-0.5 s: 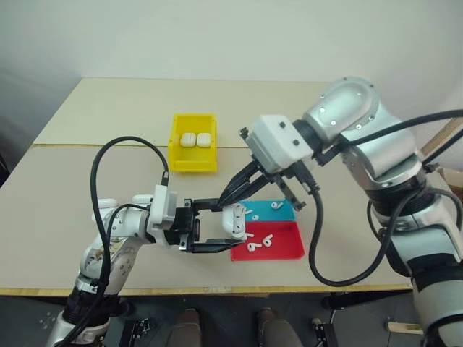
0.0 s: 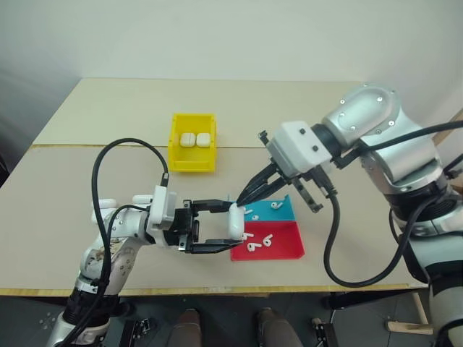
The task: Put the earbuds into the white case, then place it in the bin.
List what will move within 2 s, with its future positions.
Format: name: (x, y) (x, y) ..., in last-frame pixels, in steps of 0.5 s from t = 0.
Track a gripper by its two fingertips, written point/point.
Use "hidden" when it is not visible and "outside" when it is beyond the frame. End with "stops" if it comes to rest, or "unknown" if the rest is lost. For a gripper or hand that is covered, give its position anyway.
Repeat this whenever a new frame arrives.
white earbud case: (236, 221) (229, 197) (214, 161) (201, 154) (196, 152)
left gripper: (236, 205)/(244, 241) (227, 181)/(236, 215) (208, 143)/(228, 163) (195, 129)/(222, 140) (194, 124)/(220, 144)
right gripper: (237, 202)/(238, 205) (244, 144)/(245, 147) (259, 152)/(260, 154) (269, 162)/(270, 165) (286, 187)/(287, 189)

